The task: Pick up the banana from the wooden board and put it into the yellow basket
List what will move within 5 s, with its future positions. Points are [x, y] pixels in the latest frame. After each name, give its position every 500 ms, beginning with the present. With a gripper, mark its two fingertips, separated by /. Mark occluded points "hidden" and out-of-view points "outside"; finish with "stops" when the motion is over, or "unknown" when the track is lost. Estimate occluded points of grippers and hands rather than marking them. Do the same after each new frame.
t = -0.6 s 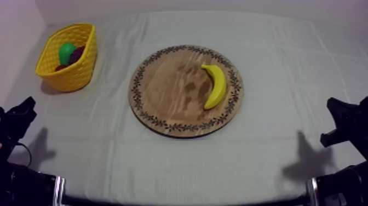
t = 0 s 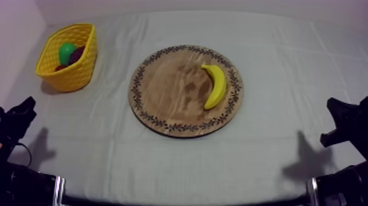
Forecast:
yellow banana: [217, 87] [217, 87] [217, 87] [217, 87] [217, 87] [217, 87] [217, 87] [217, 87] [217, 87] [217, 87] [210, 78]
robot's left gripper: [32, 101]/[32, 101] [36, 93]/[36, 93] [43, 58]/[43, 58] [85, 45]/[85, 45] [143, 68]/[143, 68] [181, 65]/[189, 66] [195, 48]/[232, 53] [202, 65]/[236, 71] [199, 68]/[228, 72] [201, 68]/[225, 71] [197, 72]/[214, 74]

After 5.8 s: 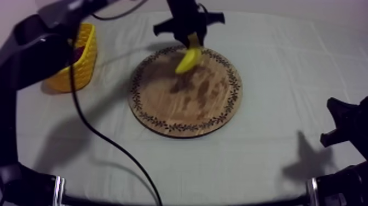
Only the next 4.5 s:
yellow banana: [191, 54] [118, 21] [76, 10] [79, 32] [83, 54] hidden hidden hidden hidden hidden
robot's left gripper: [183, 42]/[195, 41] outside outside [47, 22]/[61, 18] [34, 21]/[63, 12] [20, 7]/[30, 2] [9, 37]/[9, 37] [20, 82]/[21, 82] [32, 102]/[32, 102] [35, 100]/[35, 100]

